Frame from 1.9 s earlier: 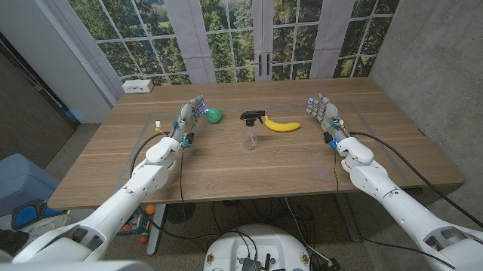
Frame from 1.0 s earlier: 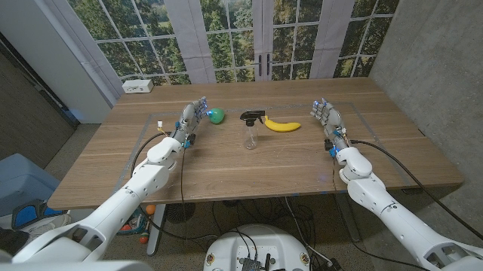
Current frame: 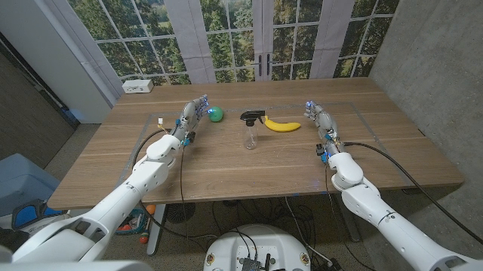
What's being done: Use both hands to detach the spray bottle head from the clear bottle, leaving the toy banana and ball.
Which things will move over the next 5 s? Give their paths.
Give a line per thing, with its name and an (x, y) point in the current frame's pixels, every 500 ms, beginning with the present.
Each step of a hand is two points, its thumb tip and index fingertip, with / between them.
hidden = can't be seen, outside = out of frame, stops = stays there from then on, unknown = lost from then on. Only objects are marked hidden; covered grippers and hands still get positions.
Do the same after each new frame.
right robot hand: (305, 114)/(307, 104) (301, 117)/(303, 107) (297, 121)/(299, 111) (291, 123)/(292, 115) (284, 121)/(288, 118) (276, 125)/(282, 119) (268, 129)/(276, 120) (261, 132)/(269, 121) (255, 134)/(265, 120) (251, 135)/(259, 121) (248, 136)/(255, 123)

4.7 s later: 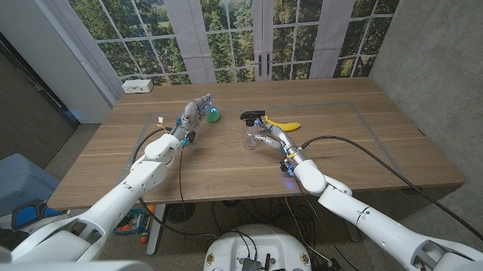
black spray head with tube: (252, 118) (252, 118) (252, 117) (251, 115) (250, 111) (253, 107) (254, 107) (253, 106) (251, 107) (249, 107) (247, 109)
clear plastic bottle: (251, 138) (251, 138) (251, 138) (253, 137) (256, 137) (262, 133) stops
left robot hand: (214, 110)/(210, 95) (214, 110)/(209, 95) (213, 110)/(208, 94) (214, 110)/(210, 94) (215, 109)/(211, 93) (221, 109)/(223, 95) (226, 108)/(230, 94) (228, 107)/(236, 93) (232, 108)/(242, 97) (237, 111)/(248, 104) (242, 112)/(251, 108)

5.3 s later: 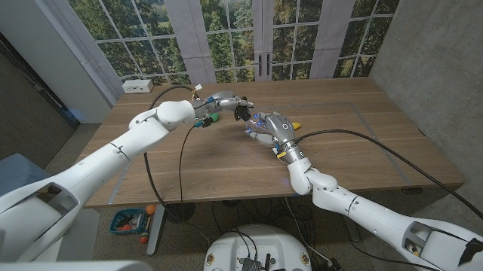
black spray head with tube: (243, 111) (248, 109) (253, 107) (254, 106) (257, 107) (259, 108) (257, 110) (256, 108) (257, 107) (261, 109) (265, 111)
clear plastic bottle: (260, 131) (265, 128) (271, 126) (272, 124) (272, 125) (275, 126) (274, 129) (275, 126) (277, 124) (280, 122) (284, 120)
left robot hand: (243, 110)/(253, 105) (244, 111)/(248, 97) (245, 111)/(243, 88) (247, 116)/(246, 98) (248, 119)/(252, 114) (248, 123)/(257, 114) (250, 122)/(269, 108) (250, 120)/(258, 104) (250, 119)/(252, 102) (251, 118)/(255, 107) (251, 117)/(258, 111)
right robot hand: (246, 132)/(254, 117) (252, 129)/(260, 114) (257, 126)/(266, 112) (258, 124)/(267, 111) (259, 125)/(268, 111) (261, 126)/(270, 112) (260, 129)/(270, 117) (260, 127)/(271, 113) (262, 124)/(272, 110) (264, 122)/(276, 108) (267, 120)/(280, 106)

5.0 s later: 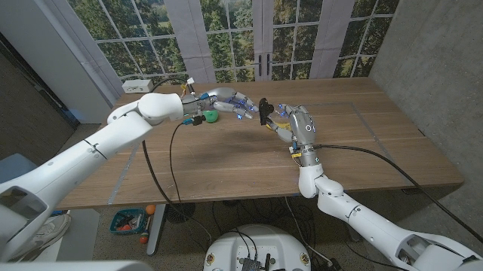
black spray head with tube: (265, 111) (264, 109) (265, 106) (264, 102) (262, 102) (260, 102) (260, 105) (260, 104) (259, 104) (257, 98) (253, 87)
left robot hand: (251, 117)/(258, 111) (254, 118)/(261, 99) (253, 115)/(258, 83) (252, 109)/(251, 83) (256, 106)/(256, 87) (258, 104)/(261, 94) (257, 104)/(260, 97) (256, 103)/(260, 96) (255, 102)/(258, 95) (252, 98)/(254, 89) (247, 89)/(247, 79)
right robot hand: (267, 120)/(280, 106) (267, 121)/(281, 109) (269, 121)/(283, 109) (269, 119)/(283, 107) (267, 118)/(280, 106) (265, 117)/(278, 105) (266, 119)/(279, 105) (267, 120)/(281, 105) (269, 120)/(284, 107) (273, 122)/(285, 107) (277, 120)/(291, 106)

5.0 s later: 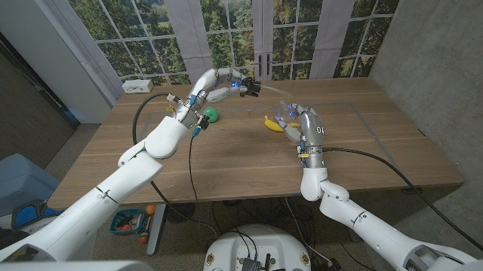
black spray head with tube: (253, 87) (243, 78) (233, 75) (228, 81) (226, 90) (224, 98) (223, 106) (224, 112) (226, 119) (231, 132) (236, 143)
clear plastic bottle: (288, 114) (292, 113) (295, 112) (295, 112) (295, 113) (293, 117) (291, 120) (293, 124) (294, 127) stops
left robot hand: (247, 89)/(247, 79) (236, 81)/(235, 72) (226, 80)/(226, 70) (222, 85)/(220, 76) (221, 93)/(217, 84) (220, 101)/(218, 92) (219, 108)/(216, 98) (221, 114)/(218, 104) (223, 121)/(221, 110) (227, 125)/(224, 111) (229, 125)/(225, 105)
right robot hand: (277, 120)/(291, 106) (280, 116)/(296, 107) (282, 114)/(299, 107) (283, 114)/(299, 108) (282, 114)/(298, 109) (282, 117)/(296, 112) (283, 119)/(295, 115) (284, 122)/(296, 117) (284, 125)/(297, 119) (286, 127)/(300, 118) (284, 125)/(303, 115)

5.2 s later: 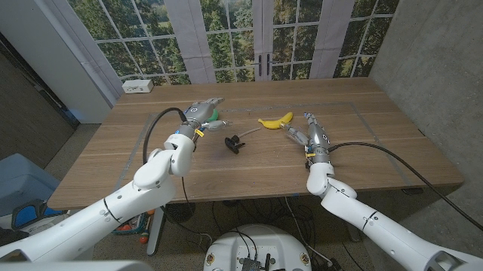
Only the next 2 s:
left robot hand: (229, 123)/(223, 99) (234, 117)/(222, 93) (231, 111)/(224, 95) (223, 111)/(219, 94) (219, 111)/(216, 94)
right robot hand: (281, 123)/(305, 114) (287, 120)/(303, 111) (291, 109)/(299, 105) (301, 110)/(302, 102) (306, 110)/(304, 99)

